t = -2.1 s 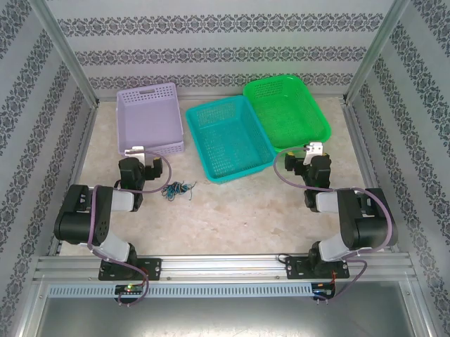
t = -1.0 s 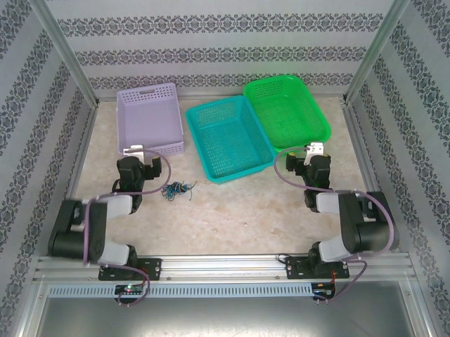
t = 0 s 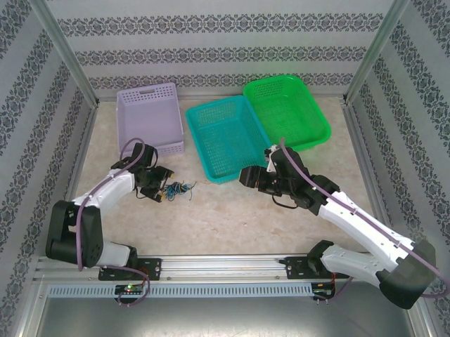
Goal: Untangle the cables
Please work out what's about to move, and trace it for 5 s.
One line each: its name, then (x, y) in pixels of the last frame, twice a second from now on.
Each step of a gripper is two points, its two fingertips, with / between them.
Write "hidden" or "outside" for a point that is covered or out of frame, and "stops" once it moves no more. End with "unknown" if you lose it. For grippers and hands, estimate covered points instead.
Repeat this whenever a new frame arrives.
tangled blue and black cable bundle: (178, 190) (180, 188) (191, 187) (197, 186) (197, 193) (205, 188) (213, 185) (204, 193) (197, 200) (188, 199) (180, 207)
yellow cable: (181, 188) (184, 187) (194, 186) (198, 186) (198, 192) (207, 188) (216, 186) (207, 193) (202, 200) (204, 197) (210, 203)
blue cable: (180, 190) (183, 188) (193, 187) (198, 187) (198, 194) (207, 191) (216, 189) (206, 195) (201, 201) (199, 199) (201, 205)
robot's left gripper: (164, 194)/(171, 179) (175, 192)/(175, 191) (187, 190)/(187, 189) (193, 187)/(193, 187) (195, 195)/(195, 195) (197, 187)/(197, 187) (187, 190)/(197, 173) (204, 208)/(211, 181) (192, 193)/(192, 191) (184, 189)/(184, 188) (174, 198)/(175, 197)
robot's right gripper: (241, 176)/(253, 181) (235, 181)/(246, 186) (213, 186)/(224, 194) (207, 201)/(221, 198) (206, 197)/(216, 194) (221, 192)/(221, 192) (226, 194)/(227, 194) (214, 200)/(215, 200) (211, 206)/(211, 206) (227, 200)/(227, 200) (239, 203)/(239, 203)

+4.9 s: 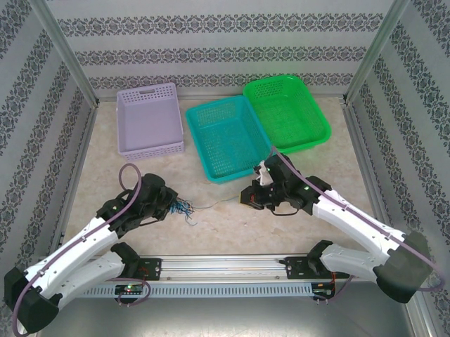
tangled blue and black cable bundle: (180, 208) (179, 205) (175, 203) (177, 207) (180, 209) (181, 209) (181, 209) (172, 212) (164, 216) (158, 213) (157, 212)
yellow cable: (209, 204) (216, 200) (231, 193) (236, 207) (234, 233) (233, 243) (235, 243) (282, 172) (294, 141) (260, 141) (238, 147)
blue cable: (199, 206) (207, 201) (217, 195) (223, 203) (218, 211) (214, 211) (214, 211) (210, 204) (202, 221) (198, 228) (198, 228)
robot's left gripper: (175, 196)/(175, 195) (173, 194)/(174, 193) (167, 197)/(168, 196) (167, 202)/(168, 201) (177, 199)/(179, 198) (178, 199)/(179, 198) (178, 198)/(179, 197) (168, 202)/(169, 201) (157, 206)/(164, 200) (173, 172)/(184, 153) (188, 166)/(191, 137)
robot's right gripper: (239, 202)/(239, 202) (253, 201)/(253, 201) (276, 197)/(276, 197) (280, 195)/(281, 195) (275, 204)/(283, 209) (260, 218)/(271, 224) (248, 243)/(256, 242) (298, 185)/(298, 185) (315, 152)/(315, 153) (276, 143)/(276, 143) (233, 154)/(233, 154)

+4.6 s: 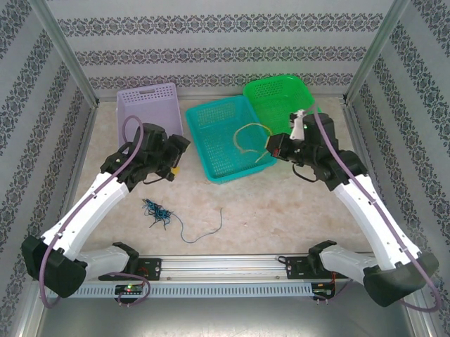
yellow cable: (252, 141) (234, 148) (217, 155) (199, 161) (209, 150) (218, 138) (241, 129) (246, 118) (246, 119) (237, 126) (227, 133)
robot's left gripper: (179, 166)/(188, 147) (188, 170)/(189, 141) (191, 171)/(188, 146) (180, 157)/(180, 154) (189, 119)/(189, 119) (193, 115)/(197, 111) (190, 123)/(204, 107) (180, 129)/(192, 111) (162, 159)/(172, 143) (153, 174)/(158, 162) (138, 176)/(143, 165)
robot's right gripper: (267, 143)/(268, 143) (229, 155)/(229, 155) (211, 163)/(211, 163) (212, 171)/(212, 171) (210, 169)/(210, 169) (219, 155)/(219, 155) (257, 125)/(258, 125) (262, 120)/(262, 120) (260, 119)/(261, 120) (250, 125)/(250, 125) (236, 130)/(236, 130)

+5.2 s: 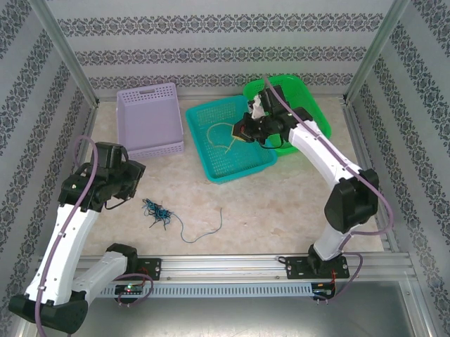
tangled blue and black cable bundle: (157, 212) (157, 212) (157, 212) (157, 212) (157, 213) (159, 214) (161, 215) (162, 214) (161, 215) (162, 205) (163, 195)
yellow cable: (223, 136) (220, 128) (220, 124) (222, 139) (218, 146) stops
blue cable: (198, 228) (198, 228) (198, 228) (198, 228) (198, 228) (198, 228) (197, 228) (196, 228) (198, 222) (260, 191) (271, 176)
robot's left gripper: (137, 182)/(142, 171) (135, 189)/(141, 177) (137, 193)/(142, 181) (139, 194)/(145, 181) (146, 216)/(156, 197) (150, 225)/(158, 215) (157, 220)/(159, 217) (156, 223)/(166, 207) (146, 221)/(156, 207) (153, 212)/(153, 212) (159, 190)/(168, 173)
robot's right gripper: (233, 135)/(233, 135) (227, 133)/(227, 133) (227, 111)/(227, 111) (230, 158)/(238, 162) (234, 136)/(241, 138) (211, 219)/(221, 214) (215, 226)/(227, 228) (200, 229)/(208, 239) (212, 224)/(212, 225) (267, 188)/(267, 188) (285, 161)/(285, 161)

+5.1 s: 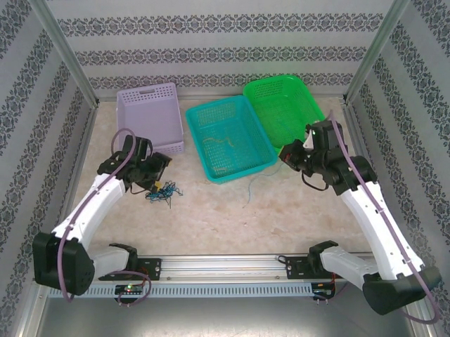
blue cable: (269, 173) (242, 124) (215, 115) (204, 118) (196, 120) (186, 121) (158, 117) (143, 119) (160, 125) stops
robot's left gripper: (161, 183)/(169, 165) (193, 123)/(199, 117) (207, 116)/(217, 119) (210, 114)/(224, 122) (219, 116)/(220, 117) (205, 111)/(205, 111) (172, 96)/(172, 96) (152, 93)/(153, 93) (146, 107)/(161, 103) (140, 150)/(151, 140) (155, 207)/(160, 190)
robot's right gripper: (281, 155)/(281, 155) (252, 117)/(253, 117) (222, 101)/(223, 101) (213, 106)/(213, 106) (208, 106)/(209, 106) (219, 97)/(227, 103) (237, 108)/(245, 113) (232, 124)/(241, 128) (233, 129)/(242, 133) (226, 163)/(236, 164) (212, 193)/(221, 192)

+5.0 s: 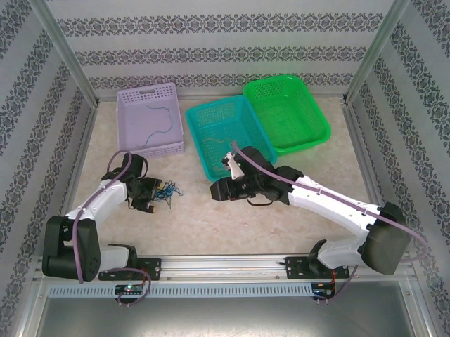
tangled blue and black cable bundle: (165, 192) (170, 190) (175, 189) (183, 188) (200, 184) (216, 185) (220, 177) (218, 178) (216, 181) stops
yellow cable: (218, 148) (218, 148) (218, 148) (212, 136) (208, 133) stops
teal plastic basket: (231, 139) (231, 139) (231, 139) (224, 126) (221, 124) stops
robot's left gripper: (155, 206)/(160, 189) (159, 201)/(160, 198) (166, 191)/(166, 191) (171, 191)/(171, 191) (193, 182)/(194, 182) (211, 182)/(211, 182) (207, 177)/(207, 177) (202, 179)/(202, 178) (205, 183)/(205, 183) stops
robot's right gripper: (211, 193)/(221, 192) (211, 193)/(221, 192) (226, 198)/(232, 197) (216, 169)/(223, 169) (212, 177)/(222, 176) (222, 186)/(225, 186) (233, 181)/(233, 181) (239, 181)/(245, 183) (237, 174)/(245, 178) (226, 174)/(230, 177) (230, 178)/(230, 178)

